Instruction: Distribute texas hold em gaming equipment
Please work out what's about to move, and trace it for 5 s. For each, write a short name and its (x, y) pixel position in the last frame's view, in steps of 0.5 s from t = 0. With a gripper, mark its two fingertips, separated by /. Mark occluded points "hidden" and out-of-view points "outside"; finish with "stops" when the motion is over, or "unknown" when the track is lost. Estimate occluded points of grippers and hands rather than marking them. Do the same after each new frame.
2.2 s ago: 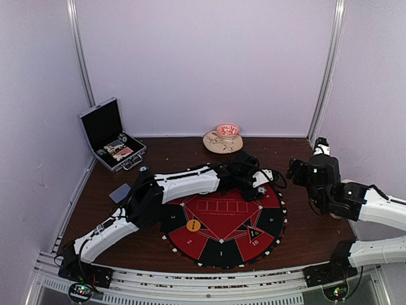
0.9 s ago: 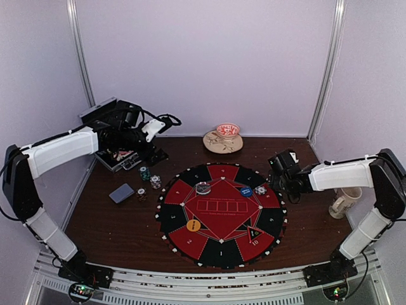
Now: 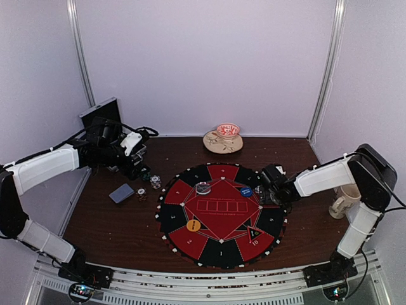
blue and white poker chip stack: (155, 179) (155, 179) (155, 179) (155, 179) (155, 179) (155, 179) (155, 179) (155, 179) (155, 179) (153, 173) (146, 187)
robot's left gripper: (136, 152)/(149, 169) (135, 152)/(148, 169) (143, 161)/(154, 176) (148, 171)/(157, 183) (150, 171)/(158, 182) (151, 174)/(158, 183) (152, 175)/(158, 183) (153, 176)/(158, 183) (154, 177)/(158, 182) (151, 170)/(155, 176) (154, 181)/(156, 189)
robot's right gripper: (266, 193)/(289, 191) (267, 189)/(291, 187) (270, 174)/(294, 175) (268, 175)/(293, 176) (267, 174)/(292, 175) stops

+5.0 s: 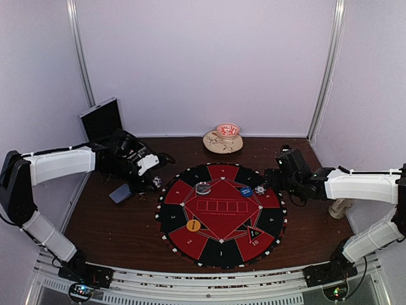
blue and white poker chip stack: (146, 188) (163, 217) (176, 234) (181, 232) stops
robot's left gripper: (154, 181)/(156, 189) (166, 215)/(166, 226) (177, 232)/(175, 242) (183, 227)/(181, 237) (183, 225)/(182, 237) (180, 206)/(180, 228) (154, 158)/(163, 180) (152, 167)/(161, 180) (155, 167)/(163, 178) (153, 172)/(160, 183) (152, 175)/(159, 185)

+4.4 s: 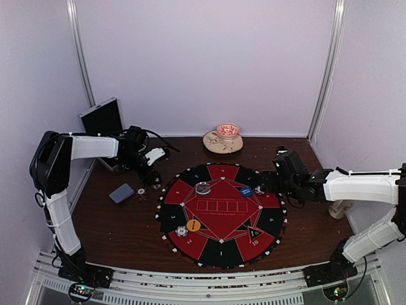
blue and white poker chip stack: (156, 182) (156, 182) (156, 182) (156, 182) (156, 182) (156, 182) (157, 176) (174, 164) (201, 160) (212, 166) (215, 169)
robot's left gripper: (153, 171)/(161, 182) (152, 175)/(160, 185) (153, 176)/(159, 185) (153, 177)/(158, 185) (153, 179)/(158, 187) (154, 180)/(158, 186) (152, 175)/(157, 182) (171, 153)/(175, 159) (202, 160)/(206, 167) (209, 162)/(213, 169) (214, 167)/(218, 173)

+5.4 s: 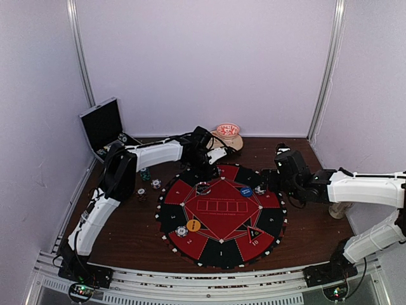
blue and white poker chip stack: (216, 172) (215, 172) (202, 163) (179, 170) (180, 179) (183, 184) stops
robot's left gripper: (214, 170)/(218, 176) (213, 169)/(217, 175) (198, 158)/(202, 165) (176, 171)/(180, 178) (177, 176)/(181, 183) (182, 182)/(185, 188) (184, 184)/(187, 190) (183, 183)/(188, 192) (177, 168)/(185, 186) (138, 159)/(151, 176) (131, 164)/(144, 181)
robot's right gripper: (261, 175)/(286, 174) (260, 175)/(285, 174) (260, 175)/(285, 174) (259, 176)/(284, 174) (256, 180)/(281, 177) (256, 180)/(280, 177) (255, 180)/(280, 178) (255, 180)/(280, 178) (255, 180)/(280, 178) (251, 181)/(276, 177) (243, 185)/(269, 180)

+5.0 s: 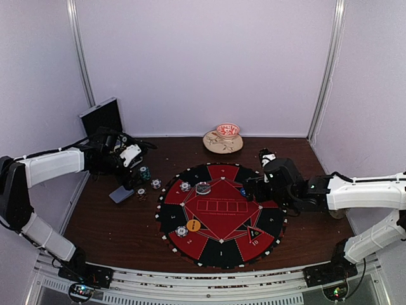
robot's left gripper: (131, 165)/(144, 182) (133, 162)/(145, 179) (134, 162)/(146, 178) (134, 166)/(145, 182) (138, 156)/(150, 169) (139, 163)/(149, 173) (141, 165)/(149, 174) (141, 165)/(149, 173) stops
robot's right gripper: (243, 184)/(269, 179) (244, 186)/(269, 181) (243, 191)/(269, 185) stops

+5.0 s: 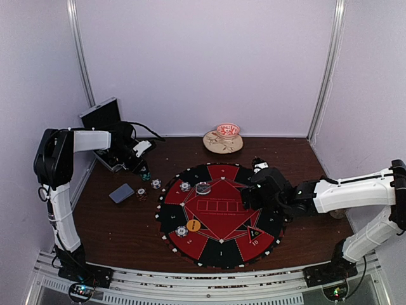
green poker chip stack: (144, 170) (144, 170) (141, 163) (146, 163) (167, 164) (200, 171) (229, 182) (238, 181) (251, 188) (261, 196) (264, 199)
robot's left gripper: (143, 167)/(147, 172) (143, 167)/(147, 172) (140, 159)/(145, 164) (143, 158)/(148, 163) (169, 157)/(172, 164) (203, 165)/(205, 173) (230, 183)/(231, 192) (238, 179)/(238, 188) (253, 187)/(253, 195) (265, 193)/(264, 202) (266, 195)/(265, 204)
robot's right gripper: (241, 193)/(267, 186) (241, 193)/(267, 186) (242, 193)/(267, 185) (242, 193)/(267, 186) (246, 187)/(272, 181) (280, 164)/(307, 167) (295, 160)/(321, 166) (291, 163)/(317, 168) (295, 160)/(321, 167) stops

